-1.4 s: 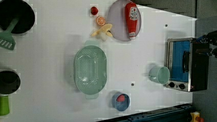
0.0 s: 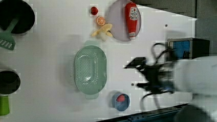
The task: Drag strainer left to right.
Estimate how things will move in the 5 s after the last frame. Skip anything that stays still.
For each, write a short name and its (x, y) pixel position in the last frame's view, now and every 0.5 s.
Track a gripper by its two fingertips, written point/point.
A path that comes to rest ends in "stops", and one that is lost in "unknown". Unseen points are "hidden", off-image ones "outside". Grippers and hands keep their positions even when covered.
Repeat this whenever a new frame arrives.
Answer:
green oval strainer: (90, 70) (90, 70) (90, 70) (91, 70) (92, 69) (94, 68) (104, 68) (113, 69) (124, 69) (137, 66) (140, 66)
black robot gripper: (124, 68)/(136, 85) (96, 69)/(105, 88) (85, 60)/(89, 78) (92, 61)/(94, 77) (94, 60)/(96, 76) (97, 58)/(98, 74) (106, 61)/(107, 76) (114, 62)/(115, 77) (125, 61)/(126, 76) (137, 60)/(138, 73) (152, 58)/(154, 72)

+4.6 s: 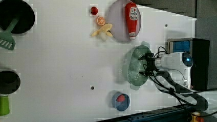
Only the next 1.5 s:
black robot gripper: (138, 59)/(139, 72) (154, 57)/(156, 72) (170, 55)/(172, 72) (187, 53)/(189, 72)

